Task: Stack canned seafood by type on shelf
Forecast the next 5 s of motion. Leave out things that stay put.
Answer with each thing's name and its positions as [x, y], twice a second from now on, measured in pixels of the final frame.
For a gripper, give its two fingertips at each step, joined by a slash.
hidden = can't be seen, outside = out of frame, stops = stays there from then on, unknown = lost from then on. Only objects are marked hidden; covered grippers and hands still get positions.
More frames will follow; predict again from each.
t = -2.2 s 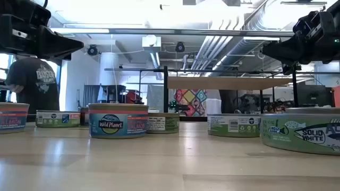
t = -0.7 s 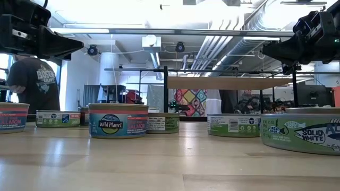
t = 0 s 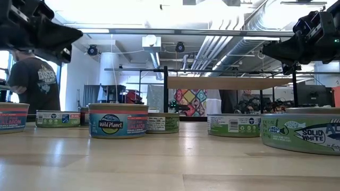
blue Wild Planet salmon can: [118, 121] [118, 121] [118, 121] [118, 121] [118, 121] [118, 121] [118, 121] [123, 121] [129, 119] [132, 113] [139, 95]
robot's left gripper: [82, 34]/[81, 33] [85, 32]/[85, 31] [100, 65]/[99, 65] [99, 52]/[99, 52] [101, 40]/[101, 40] [91, 39]/[91, 39] [109, 77]/[94, 80] [106, 112]/[93, 121] [108, 112]/[107, 112] [119, 90]/[119, 90] [126, 77]/[126, 77]
robot's right gripper: [263, 53]/[263, 53] [263, 53]/[263, 53] [263, 53]/[263, 53] [263, 51]/[263, 51] outside [224, 25]/[224, 25] [205, 29]/[205, 29] [205, 30]/[205, 30] [205, 29]/[205, 29] [206, 29]/[206, 29] [212, 23]/[212, 23]

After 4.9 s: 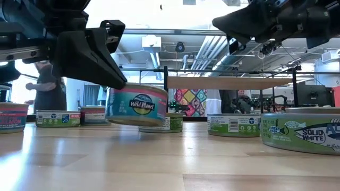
blue Wild Planet salmon can: [137, 105] [152, 69] [175, 51] [190, 44] [188, 57] [182, 72] [181, 76] stops
robot's left gripper: [124, 83]/[124, 83] [139, 44]/[139, 44] [174, 34]/[174, 34] [191, 26]/[191, 26] [190, 54]/[190, 54] [181, 67]/[181, 67] [180, 62]/[179, 65] [181, 67]/[181, 70] [179, 68]/[179, 71] [176, 47]/[175, 49] [153, 70]/[152, 70]
robot's right gripper: [213, 23]/[213, 23] [213, 25]/[212, 26] [229, 48]/[228, 49] [236, 45]/[235, 46] [233, 48]/[233, 48] [234, 48]/[233, 49] [234, 48]/[233, 49] [233, 48]/[233, 49] [233, 48]/[233, 49] [238, 46]/[237, 47] [239, 63]/[231, 66]

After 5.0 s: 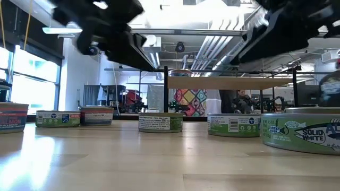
green Bumble Bee light tuna can: [234, 125] [234, 125] [234, 125] [229, 124] [226, 124] [222, 124] [215, 122] [212, 118] [212, 110] stops
green Trader Joe's albacore can: [314, 134] [314, 134] [314, 134] [314, 134] [333, 137] [333, 137] [334, 138] stops
robot's left gripper: [153, 70]/[152, 70] [169, 58]/[169, 58] [216, 113]/[216, 113] [195, 110]/[195, 110] [195, 107]/[195, 107] [187, 114]/[187, 114] [177, 91]/[177, 91] [166, 75]/[166, 76] [186, 77]/[184, 79] [204, 97]/[198, 117] [205, 106]/[204, 116]
robot's right gripper: [239, 63]/[231, 66] [244, 100]/[245, 99] [251, 128]/[252, 125] [260, 125]/[256, 128] [248, 106]/[236, 101] [225, 125]/[220, 119] [221, 120]/[221, 120] [211, 101]/[211, 101] [211, 89]/[211, 89] [211, 89]/[211, 89] [209, 87]/[209, 87]

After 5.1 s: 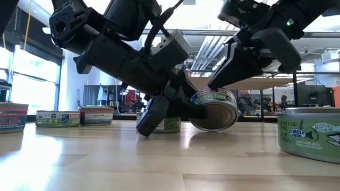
green Bumble Bee light tuna can: [214, 109] [212, 109] [217, 100] [220, 69] [220, 64] [220, 74] [220, 77] stops
robot's left gripper: [205, 107]/[204, 116] [204, 107]/[204, 116] [201, 103]/[201, 116] [169, 63]/[169, 75] [143, 73]/[145, 83] [143, 74]/[144, 83] [143, 74]/[144, 83] [143, 74]/[144, 83] [143, 74]/[144, 83] [142, 73]/[143, 83] [151, 90]/[150, 97]
robot's right gripper: [211, 86]/[210, 86] [225, 111]/[214, 97] [217, 106]/[215, 101] [223, 45]/[222, 42] [221, 67]/[221, 63] [219, 76]/[220, 72] [220, 77]/[221, 73] [221, 78]/[222, 73] [221, 71]/[222, 66] [203, 56]/[204, 55] [195, 59]/[197, 64]

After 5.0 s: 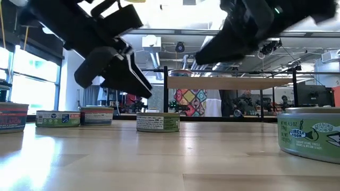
green Trader Joe's albacore can: [158, 122] [167, 123] [153, 124] [98, 122] [123, 121] [167, 124] [163, 124] [142, 123] [129, 122] [134, 122] [146, 122]
robot's left gripper: [151, 90]/[150, 97] [171, 121]/[170, 127] [142, 129]/[138, 133] [107, 105]/[102, 108] [145, 113]/[143, 115] [116, 113]/[113, 115] [176, 105]/[175, 106] [125, 97]/[124, 98] [141, 92]/[138, 94] [135, 122]/[130, 127] [138, 116]/[138, 116]
robot's right gripper: [195, 59]/[197, 64] [209, 73]/[212, 79] [203, 69]/[207, 75] [202, 69]/[206, 74] [202, 69]/[206, 75] [202, 70]/[207, 75] [203, 70]/[207, 76] [204, 72]/[208, 77] [204, 73]/[208, 78] [204, 73]/[208, 78] [216, 27]/[209, 32]

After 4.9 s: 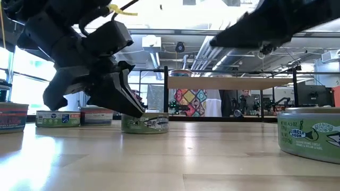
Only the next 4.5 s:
green Trader Joe's albacore can: [145, 123] [148, 116] [152, 109] [156, 103] [160, 98] [165, 90] [189, 79] [227, 64] [252, 63] [255, 73]
green Trader Joe's albacore can: [336, 138] [336, 138] [326, 138] [308, 137] [305, 137] [303, 136] stops
robot's left gripper: [138, 119]/[138, 119] [140, 104]/[140, 104] [147, 94]/[147, 94] [152, 86]/[152, 86] [154, 81]/[154, 81] [153, 72]/[153, 72] [144, 68]/[144, 71] [142, 72]/[142, 75] [142, 72]/[142, 76] [140, 76]/[140, 79]
robot's right gripper: [216, 38]/[211, 43] [205, 38]/[198, 39] [187, 84]/[177, 68] [168, 105]/[160, 79] [169, 111]/[159, 87] [167, 94]/[164, 85] [192, 47]/[191, 44] [235, 33]/[236, 30] [251, 65]/[251, 61] [254, 74]/[253, 68]

